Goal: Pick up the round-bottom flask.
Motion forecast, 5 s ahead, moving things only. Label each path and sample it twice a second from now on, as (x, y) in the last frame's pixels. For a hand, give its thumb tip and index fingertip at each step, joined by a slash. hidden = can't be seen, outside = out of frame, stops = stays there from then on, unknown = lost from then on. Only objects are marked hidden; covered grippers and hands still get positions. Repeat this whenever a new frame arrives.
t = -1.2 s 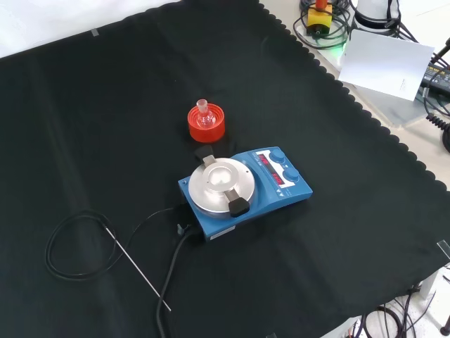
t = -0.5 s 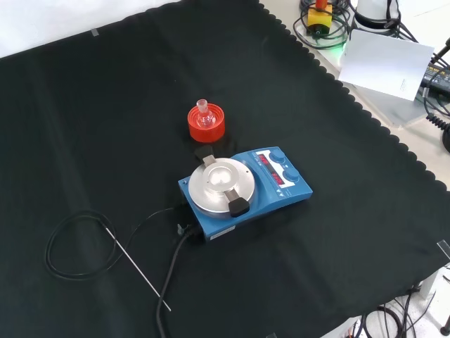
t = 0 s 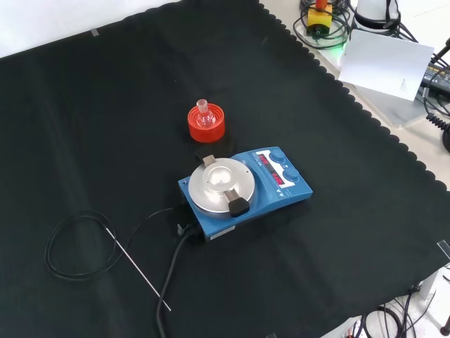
white five-fingered robot hand: outside outside (212, 30)/(178, 26) (212, 64)/(176, 60) (213, 79)/(175, 74) (214, 95)/(176, 92) (215, 106)/(179, 103) (215, 108)/(182, 104) (214, 112)/(184, 108) (214, 114)/(187, 111) (214, 115)/(188, 111)

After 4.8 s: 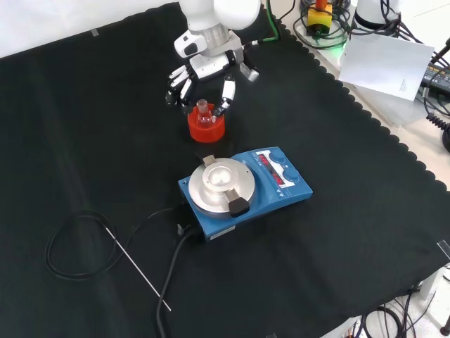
small glass round-bottom flask: (205, 115) (205, 115) (205, 115) (205, 115) (205, 115) (205, 115) (205, 115) (205, 115) (205, 115) (202, 113) (197, 98)
white five-fingered robot hand: (214, 115)/(188, 112) (214, 114)/(188, 109) (213, 111)/(187, 108) (212, 108)/(186, 105) (212, 105)/(186, 103) (212, 104)/(183, 101) (213, 106)/(182, 104) (211, 109)/(184, 107) (210, 110)/(191, 108) (210, 108)/(190, 105) (206, 94)/(187, 91)

